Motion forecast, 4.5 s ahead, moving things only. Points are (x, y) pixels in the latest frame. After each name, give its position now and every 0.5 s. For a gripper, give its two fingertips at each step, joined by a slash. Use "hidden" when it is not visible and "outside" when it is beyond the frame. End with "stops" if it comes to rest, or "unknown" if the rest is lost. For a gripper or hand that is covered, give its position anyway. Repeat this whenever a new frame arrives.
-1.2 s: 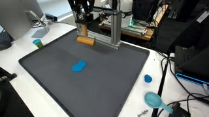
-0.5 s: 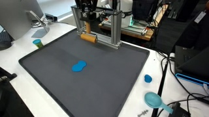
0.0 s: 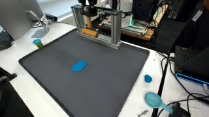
wooden roller tool: (89, 24) (92, 21) (93, 21) (94, 21) (95, 21) (99, 19) (101, 17) (103, 17) stops
gripper: (85, 12)/(91, 13) (87, 8)/(93, 10) (90, 10)/(95, 11) (90, 10)/(95, 11) (91, 10)/(97, 12) (96, 7)/(101, 8) (98, 5)/(103, 7) (100, 6)/(105, 7) (101, 5)/(107, 7) (98, 0)/(108, 3)

